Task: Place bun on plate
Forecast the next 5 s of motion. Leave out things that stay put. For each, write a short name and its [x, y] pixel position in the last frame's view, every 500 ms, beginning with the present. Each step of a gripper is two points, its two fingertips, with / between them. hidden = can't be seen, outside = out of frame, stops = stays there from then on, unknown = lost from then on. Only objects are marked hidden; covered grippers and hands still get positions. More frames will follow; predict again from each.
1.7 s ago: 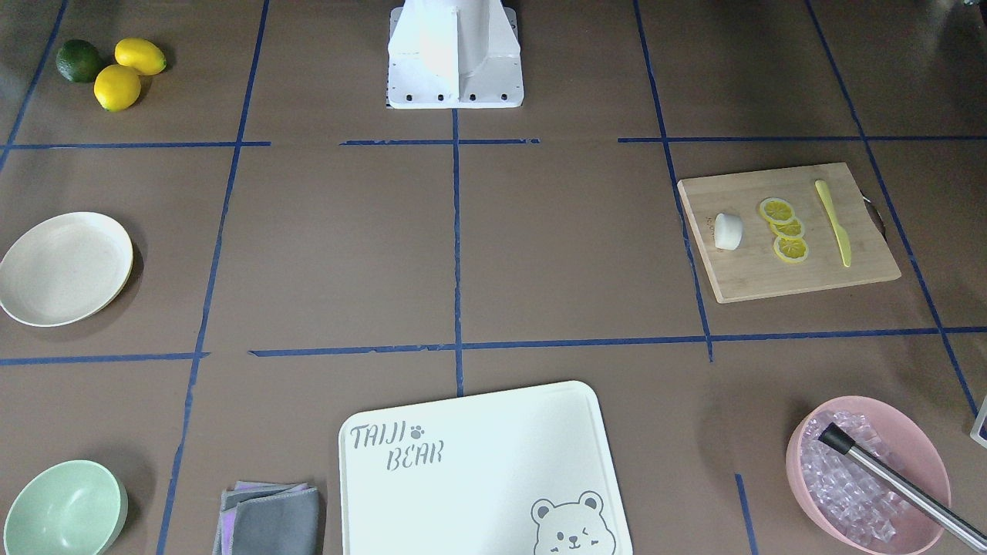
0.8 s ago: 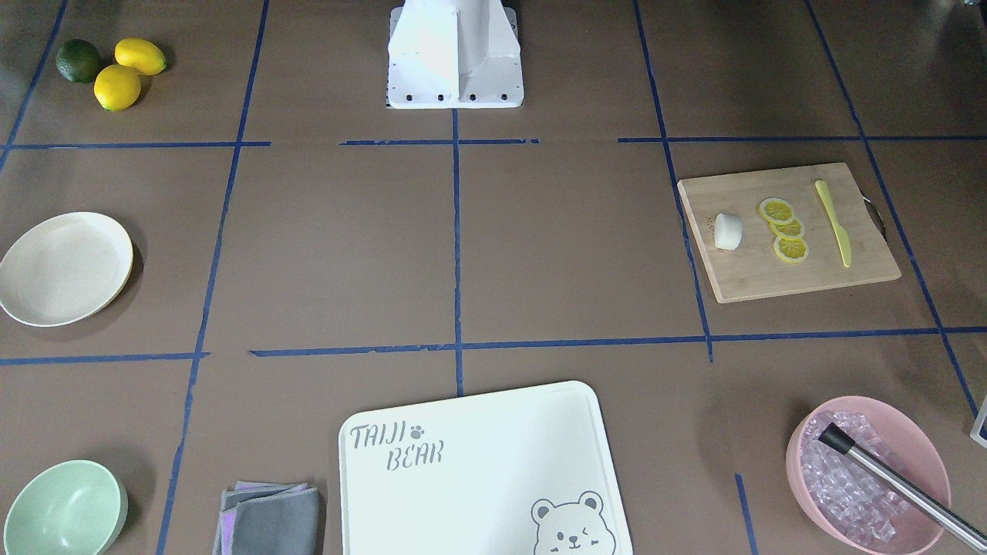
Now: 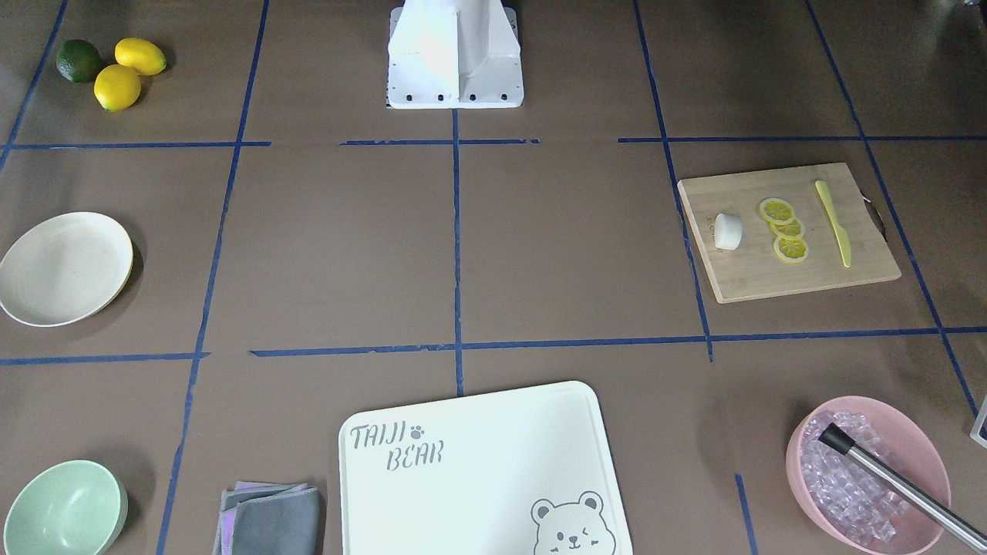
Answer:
round white plate: [65, 268] [65, 268] [65, 268] [65, 268] [66, 272] [116, 280] [174, 288] [252, 284] [340, 272] [429, 259] [465, 255]
robot's right gripper: outside outside [23, 274]/outside [32, 274]/outside [25, 276]/[10, 277] [33, 267]/[30, 268] [80, 278]/[78, 278] [265, 280]/[263, 280] [401, 249]/[399, 249] [416, 241]/[413, 241] [413, 244]/[406, 243]

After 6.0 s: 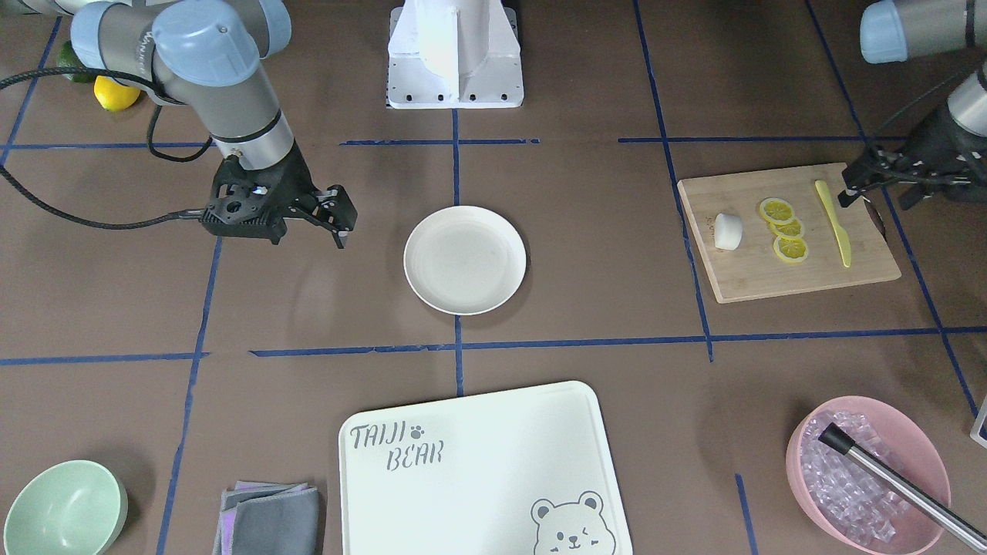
small white bun: [728, 231] [728, 231] [728, 231] [728, 231] [728, 231] [704, 232] [662, 232] [621, 233] [548, 242] [468, 253] [460, 258]
robot's left gripper: [904, 207]/[847, 205] [787, 203]/[735, 204] [749, 218]/[700, 220] [749, 224]/[702, 227] [742, 227]/[706, 230] [731, 228]/[716, 229] [717, 218]/[706, 218] [639, 224]/[627, 226] [522, 237]/[509, 239] [468, 242]/[456, 244] [464, 254]/[452, 256]
robot's right gripper: [344, 241]/[286, 238] [216, 247]/[148, 249] [100, 249]/[25, 255] [67, 245]/outside [60, 245]/outside [58, 245]/outside [39, 246]/outside outside outside outside outside

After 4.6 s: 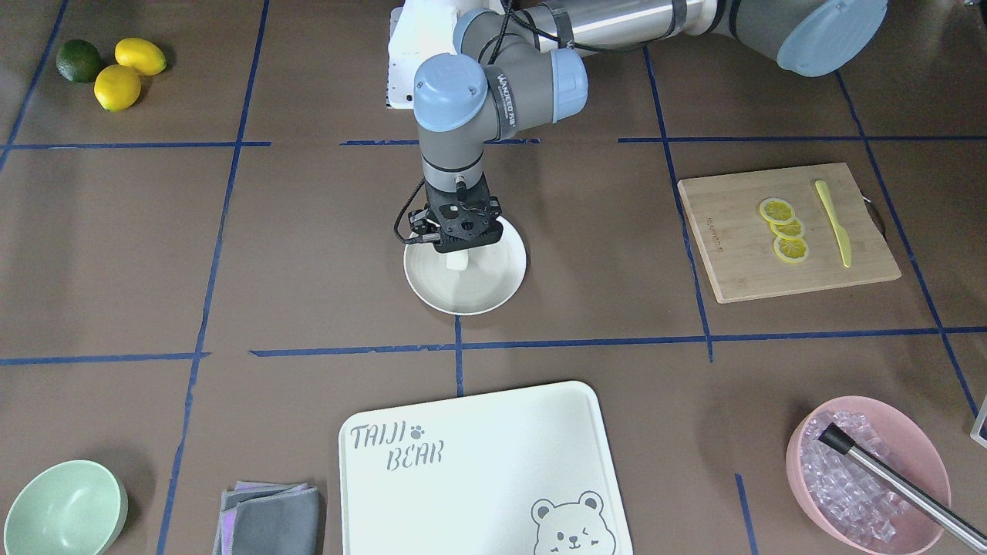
robot's left gripper: [464, 244]/[452, 247] [465, 255]/[453, 257] [481, 252]/[449, 259] [526, 232]/[468, 242] [703, 219]/[638, 219] [959, 217]/[883, 210] outside outside outside outside outside

